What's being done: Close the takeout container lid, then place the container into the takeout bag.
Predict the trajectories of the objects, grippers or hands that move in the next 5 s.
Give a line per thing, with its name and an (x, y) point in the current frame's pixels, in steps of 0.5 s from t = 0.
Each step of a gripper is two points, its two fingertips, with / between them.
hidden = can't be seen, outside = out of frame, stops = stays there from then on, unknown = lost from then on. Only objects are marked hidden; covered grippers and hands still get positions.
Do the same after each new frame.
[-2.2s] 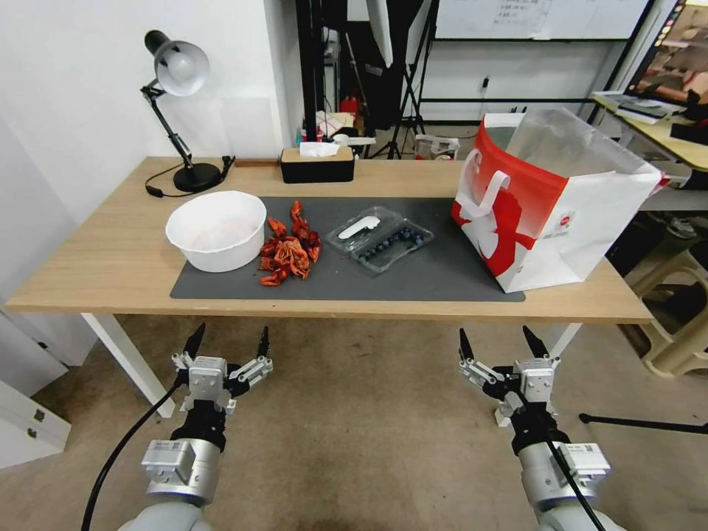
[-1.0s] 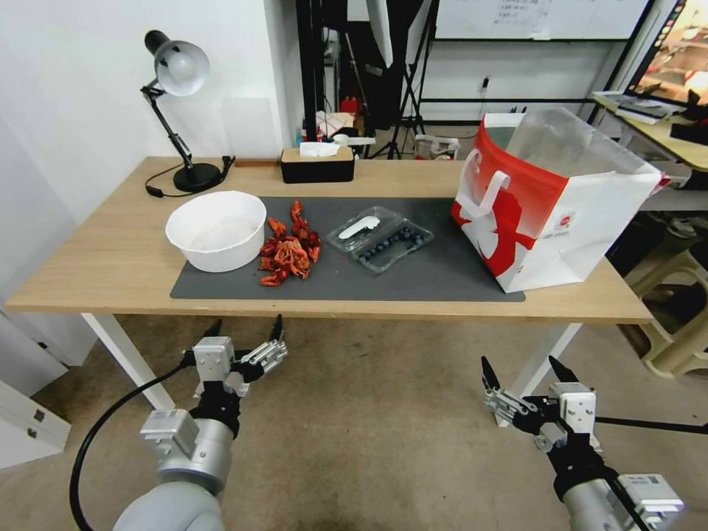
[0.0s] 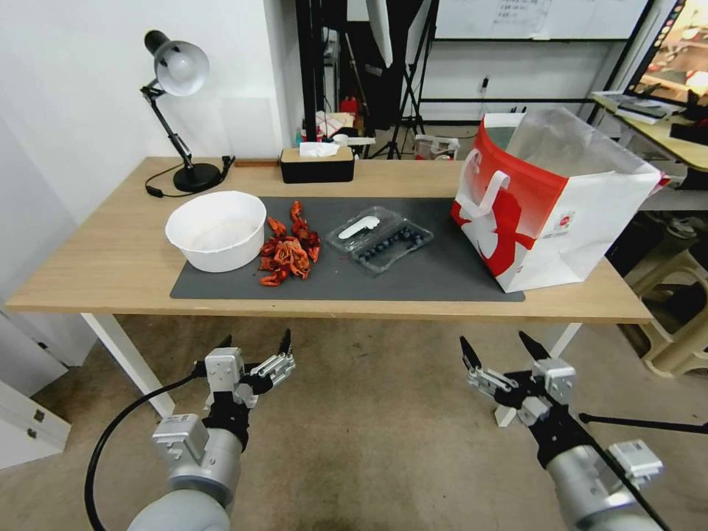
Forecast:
robot's left gripper: (233, 338)/(288, 332) (227, 343)/(283, 335) (219, 347)/(276, 338) (220, 354)/(275, 345) stops
robot's right gripper: (516, 327)/(460, 333) (494, 284)/(448, 287) (457, 259)/(414, 253) (437, 248)/(392, 238) (431, 259)/(386, 252) (427, 260)/(382, 256) (427, 261)/(382, 257) (431, 266)/(387, 262) (440, 270)/(395, 265) (449, 269)/(404, 265) (463, 268)/(418, 262)

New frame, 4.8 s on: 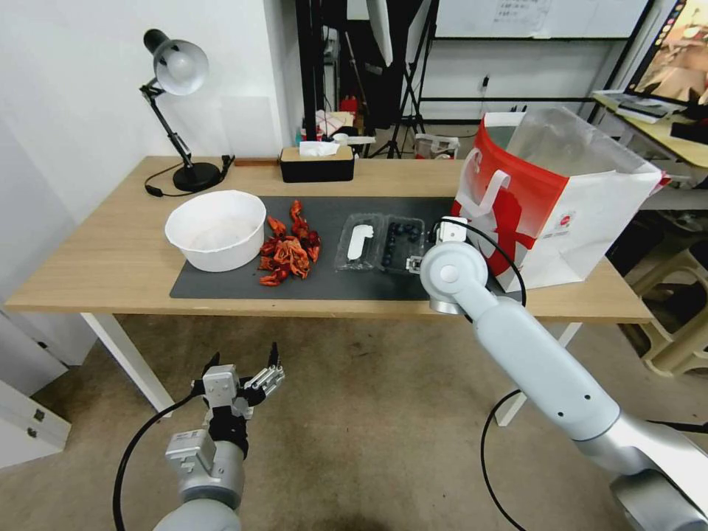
robot's left gripper: (220, 354)/(274, 344) (223, 356)/(277, 346) (224, 357)/(278, 347) (223, 357)/(277, 347) (220, 355)/(275, 345) (228, 354)/(283, 345) (233, 354)/(288, 346) (273, 321)/(317, 305) (360, 304)/(384, 272) (391, 285)/(418, 255) (386, 282)/(413, 253)
robot's right gripper: (457, 268)/(412, 263) (467, 267)/(422, 261) (472, 266)/(426, 260) (466, 255)/(421, 251) (474, 229)/(427, 232) (512, 272)/(458, 278) (523, 340)/(464, 343) (515, 337)/(458, 343) (525, 350)/(464, 354) stops

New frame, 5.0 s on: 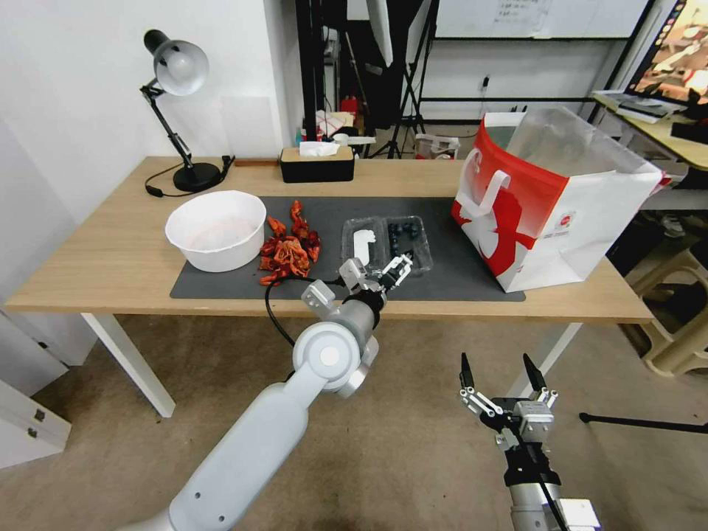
clear plastic takeout container: (387, 246) (387, 246) (387, 246) (386, 246) (387, 243) (393, 240) (403, 239) (407, 237) stops
robot's left gripper: (386, 282)/(413, 253) (379, 282)/(406, 254) (374, 281)/(401, 251) (374, 280)/(400, 250) (372, 272)/(395, 240) (372, 251)/(398, 223) (385, 239)/(416, 217) (406, 233)/(441, 215) (423, 244)/(458, 224) (430, 252)/(452, 234) (427, 251)/(432, 247)
robot's right gripper: (524, 355)/(464, 355) (523, 354)/(464, 355) (521, 355)/(462, 356) (520, 357)/(461, 357) (517, 360)/(458, 361) (515, 361)/(456, 361) (518, 362)/(459, 363) (522, 361)/(462, 362) (522, 361)/(461, 362) (527, 357)/(465, 357) (564, 293)/(516, 277)

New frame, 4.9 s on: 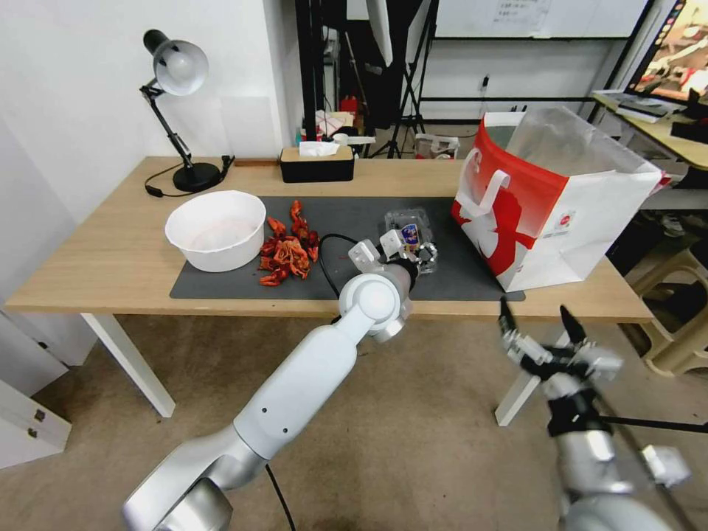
robot's left gripper: (427, 252)/(435, 246) (426, 250)/(426, 250) (428, 250)/(428, 250) (426, 250)/(426, 249) (424, 250)/(424, 250) (422, 250)/(422, 250) (419, 251)/(420, 250) stops
robot's right gripper: (563, 303)/(507, 295) (525, 268)/(499, 241) (495, 266)/(472, 238) (492, 244)/(465, 218) (463, 244)/(436, 220) (455, 235)/(426, 213) (449, 245)/(416, 229) (441, 253)/(408, 239) (437, 246)/(404, 233) (429, 244)/(396, 231) (431, 246)/(398, 234)

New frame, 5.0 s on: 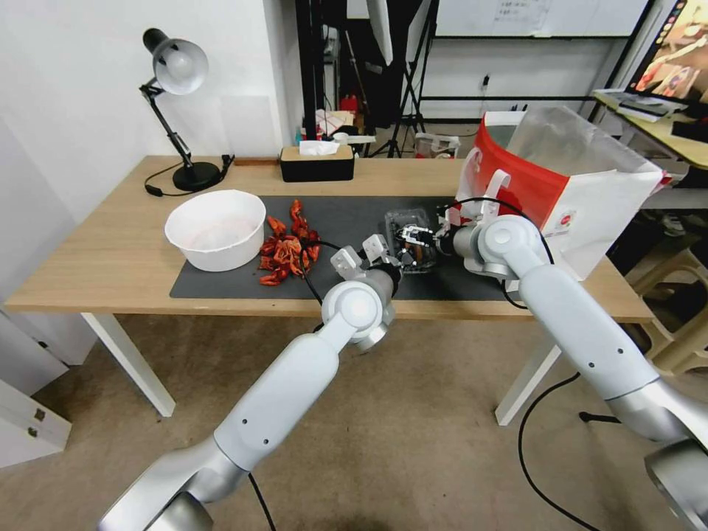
clear plastic takeout container: (410, 241) (409, 241) (407, 241) (406, 242) (410, 241) (413, 240) (405, 237) (408, 227) (415, 216) (493, 129) (577, 59)
robot's left gripper: (414, 251)/(415, 251) (411, 249)/(412, 249) (412, 248)/(412, 248) (413, 247)/(413, 247) (398, 245)/(398, 245) (370, 248)/(370, 248) (306, 266)/(317, 262) (262, 299)/(302, 301) (244, 325)/(294, 326) (243, 334)/(292, 332) (247, 339)/(297, 337)
robot's right gripper: (431, 246)/(398, 234) (427, 247)/(394, 234) (419, 246)/(393, 235) (414, 242)/(405, 238) (415, 238)/(415, 238) (419, 235)/(419, 235) (409, 233)/(409, 232) (421, 234)/(421, 234) (420, 218)/(420, 218) (479, 111)/(479, 111) (619, 12)/(619, 12)

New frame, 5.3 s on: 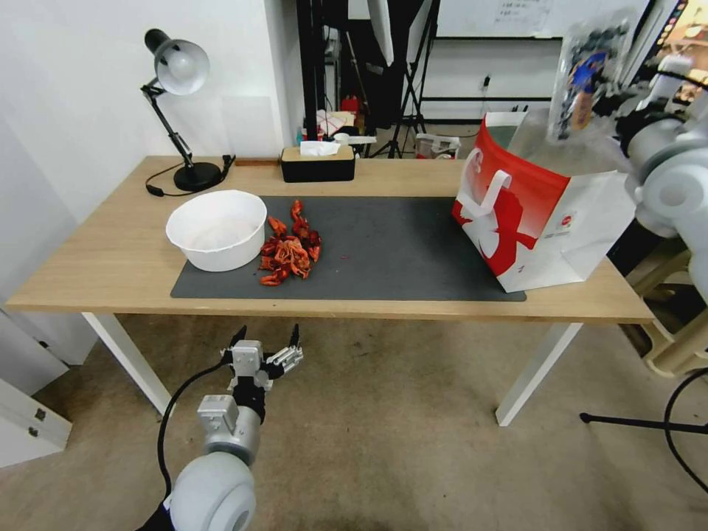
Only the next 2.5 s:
robot's left gripper: (248, 328)/(298, 326) (249, 325)/(298, 323) (253, 328)/(302, 326) (235, 331)/(284, 326) stops
robot's right gripper: (607, 71)/(604, 70) (607, 114)/(576, 105) (617, 82)/(553, 86) (567, 169)/(503, 185) (571, 306)/(511, 308) (563, 336)/(506, 334)

